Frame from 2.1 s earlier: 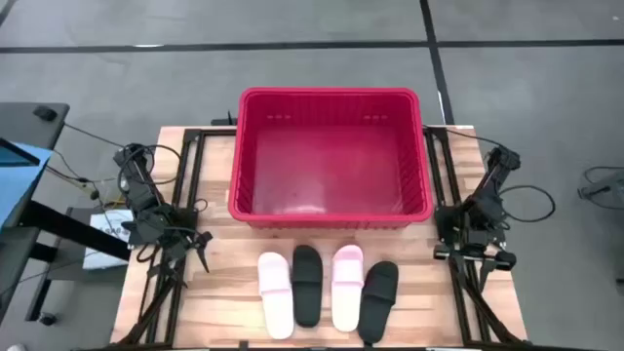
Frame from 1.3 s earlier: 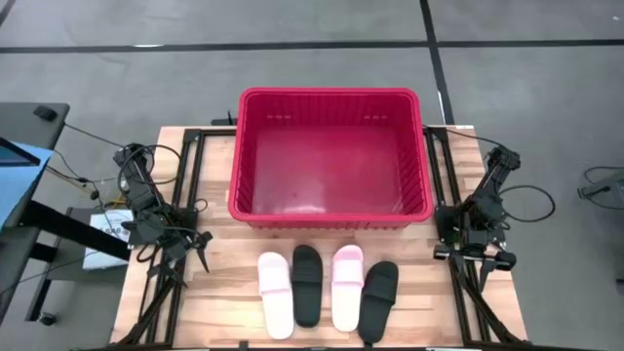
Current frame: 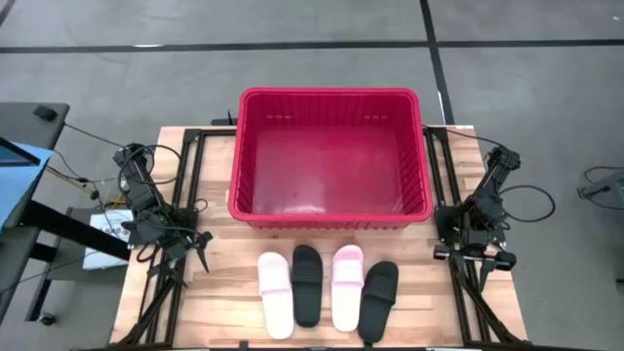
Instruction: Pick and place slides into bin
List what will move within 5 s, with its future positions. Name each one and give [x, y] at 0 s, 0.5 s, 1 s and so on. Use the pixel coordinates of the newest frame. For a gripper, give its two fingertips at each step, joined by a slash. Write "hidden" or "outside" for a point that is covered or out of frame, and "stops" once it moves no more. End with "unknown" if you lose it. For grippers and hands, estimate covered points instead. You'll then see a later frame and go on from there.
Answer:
robot's left gripper: [207, 274]/[187, 288] [211, 268]/[191, 285] [225, 231]/[214, 252] [223, 229]/[209, 241] [213, 244]/[192, 254] [220, 261]/[206, 281] [224, 242]/[219, 268] [227, 242]/[223, 268] [219, 277]/[209, 302] [214, 280]/[206, 304] [218, 269]/[214, 293]

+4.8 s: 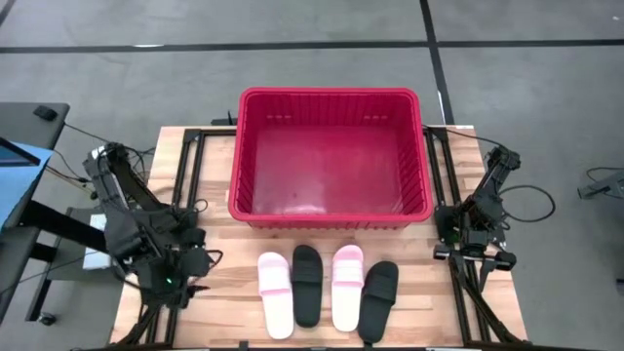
pink slide sandal: [276, 295] [276, 295] [276, 295] [276, 295] [276, 295] [276, 295] [276, 296] [277, 297] [278, 302] [286, 307] [299, 300]
robot's left gripper: [214, 264]/[208, 288] [240, 281]/[237, 304] [271, 272]/[275, 293] [272, 273]/[275, 295] [272, 273]/[277, 293] [273, 277]/[277, 294] [276, 291]/[277, 292] [276, 287]/[276, 287] [275, 294]/[275, 294] [280, 297]/[280, 297] [292, 286]/[292, 286]

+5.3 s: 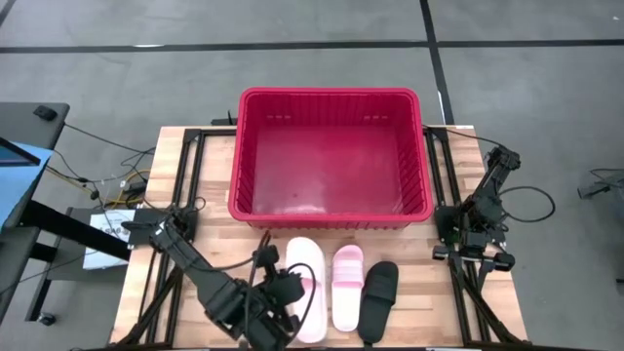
pink slide sandal: [306, 290] [313, 251] [311, 192] [309, 145] [311, 149] [311, 162] [308, 165] [309, 166] stops
robot's left gripper: [299, 274]/[299, 274] [304, 232]/[304, 232] [303, 164]/[303, 164] [304, 124]/[304, 124] [311, 133]/[311, 133] [311, 149]/[311, 149] [309, 152]/[309, 152] [309, 152]/[309, 152] [309, 154]/[309, 154] [308, 156]/[308, 158] [307, 155]/[307, 161]

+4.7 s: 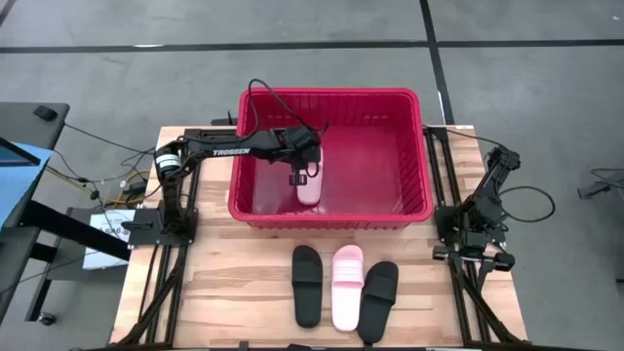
robot's left gripper: [308, 157]/[308, 160] [302, 149]/[302, 156] [305, 134]/[306, 142] [296, 102]/[298, 112] [275, 133]/[277, 143] [270, 180]/[273, 189] [271, 189]/[273, 198] [271, 189]/[273, 198] [269, 183]/[272, 191] stops
robot's right gripper: [479, 293]/[464, 290] [479, 293]/[464, 290] [479, 293]/[464, 290] [479, 293]/[464, 290] [479, 293]/[464, 290] [479, 293]/[464, 290] [485, 290]/[472, 286] [516, 268]/[505, 260] [541, 242]/[531, 231] [544, 243]/[534, 232] [469, 218]/[459, 206]

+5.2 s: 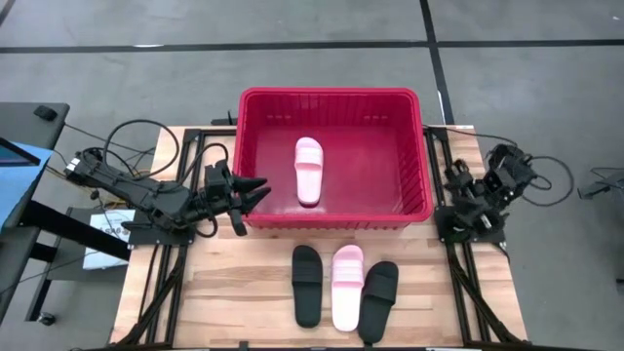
robot's left gripper: [268, 180]/[271, 188] [273, 199]/[275, 208] [274, 210]/[274, 220] [274, 214]/[274, 224] [274, 220]/[273, 230] [273, 224]/[271, 235] stops
robot's right gripper: [450, 199]/[444, 187] [414, 206]/[414, 194] [403, 245]/[402, 232] [391, 278]/[389, 266] [378, 299]/[377, 288] [366, 312]/[366, 302] [356, 307]/[357, 298] [356, 299]/[357, 291] [362, 288]/[364, 280] [361, 286]/[362, 277] [359, 283]/[360, 274]

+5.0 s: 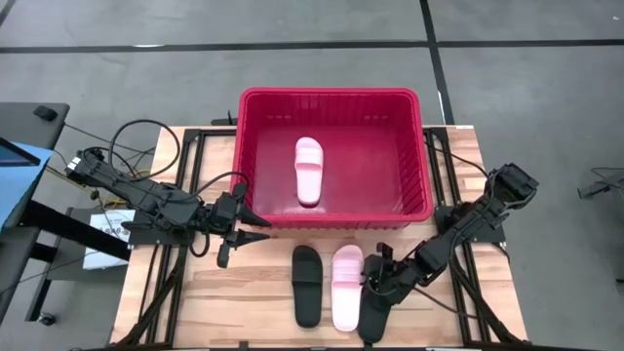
robot's right gripper: [359, 283]/[360, 274] [357, 286]/[359, 272] [349, 283]/[352, 271] [352, 283]/[354, 276] [352, 294]/[354, 277] [346, 292]/[350, 275] [346, 281]/[349, 270] [347, 277]/[347, 276] stops

